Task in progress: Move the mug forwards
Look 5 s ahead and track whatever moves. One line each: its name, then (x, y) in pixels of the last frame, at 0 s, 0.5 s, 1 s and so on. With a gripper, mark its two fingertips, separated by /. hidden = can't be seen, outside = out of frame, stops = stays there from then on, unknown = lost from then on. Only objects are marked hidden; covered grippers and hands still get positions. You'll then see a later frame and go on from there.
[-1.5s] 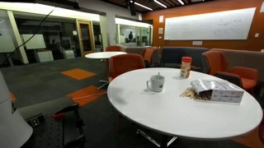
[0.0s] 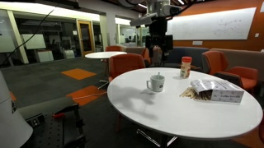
gripper: (165, 60)/(152, 57) (167, 74)/(155, 69) (166, 79)/(155, 74) (164, 82)/(155, 78) (160, 81)/(158, 81) (159, 80)/(159, 80) (160, 79)/(160, 79) (163, 81)/(156, 78) (162, 85)/(155, 82) (160, 83)/(159, 83) (158, 79)/(158, 79)

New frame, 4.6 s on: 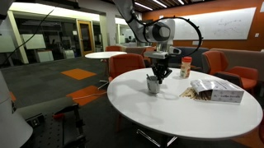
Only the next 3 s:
white mug with spoon: (153, 84) (150, 82) (139, 80) (130, 83) (128, 87) stops
gripper: (160, 83)/(160, 83) (156, 78)/(156, 78) (145, 76)/(145, 76) (136, 80)/(136, 80) (135, 85)/(135, 85) (136, 85)/(133, 85) (144, 74)/(132, 72)

